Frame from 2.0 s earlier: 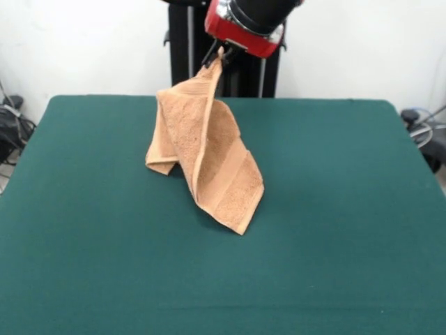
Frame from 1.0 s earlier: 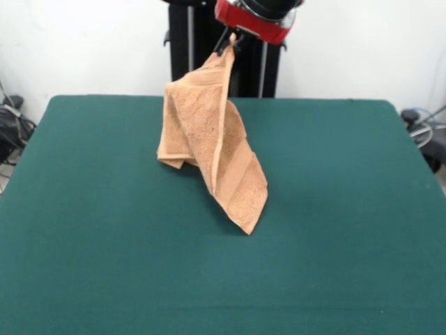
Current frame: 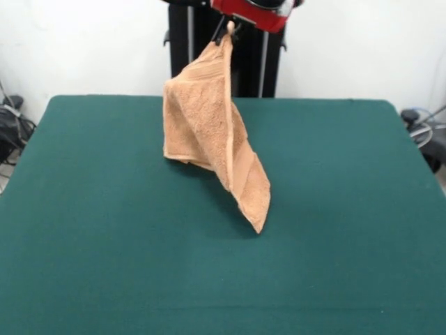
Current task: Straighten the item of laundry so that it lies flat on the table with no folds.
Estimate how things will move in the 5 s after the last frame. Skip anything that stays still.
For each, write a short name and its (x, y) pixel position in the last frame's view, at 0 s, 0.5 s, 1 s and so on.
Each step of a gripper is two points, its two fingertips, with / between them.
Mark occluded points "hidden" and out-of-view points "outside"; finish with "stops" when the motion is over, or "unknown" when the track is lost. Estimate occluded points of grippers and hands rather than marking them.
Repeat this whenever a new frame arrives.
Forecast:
orange towel: (215, 131) (221, 127) (232, 117) (252, 113) (271, 111) (279, 110) (291, 109) (310, 106) (331, 100) (351, 90) (365, 80)
gripper: (223, 46)/(223, 46) (231, 43)/(231, 43) (237, 30)/(237, 30) (256, 17)/(255, 17) (287, 9)/(287, 9) (297, 9)/(297, 9) (308, 8)/(307, 8) (325, 5)/(325, 5) (349, 1)/(349, 1) outside outside

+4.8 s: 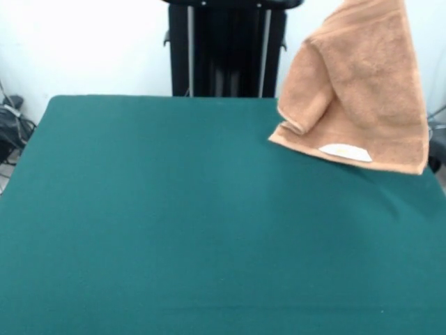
orange towel: (361, 82) (371, 76) (394, 71) (379, 75) (360, 80) (335, 98) (322, 112) (310, 119) (291, 125) (266, 131) (253, 137)
gripper: outside outside outside outside outside outside (326, 5)/(326, 5) (302, 12)/(301, 12) (262, 22)/(262, 22) (216, 48)/(216, 48) (203, 75)/(203, 75)

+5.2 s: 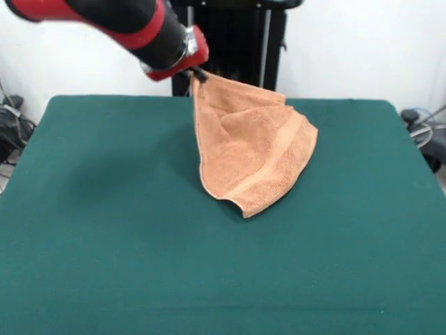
orange towel: (249, 140) (247, 144) (245, 145) (241, 145) (240, 145) (238, 145) (236, 146) (230, 147) (224, 148) (218, 149) (215, 150)
gripper: (203, 86)/(203, 86) (209, 98)/(209, 98) (205, 107)/(205, 107) (187, 117)/(187, 117) (178, 126)/(178, 126) (167, 126)/(167, 126) (157, 133)/(157, 133) (147, 140)/(147, 140) (139, 143)/(139, 143) (132, 147)/(132, 147) (128, 151)/(127, 151)

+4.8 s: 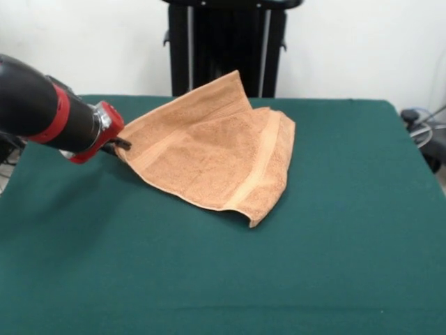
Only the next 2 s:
orange towel: (216, 149) (213, 150) (207, 151) (200, 153) (196, 154)
gripper: (129, 149)/(128, 150) (126, 152)/(126, 152) (120, 152)/(120, 152) (112, 155)/(112, 155) (107, 155)/(107, 155)

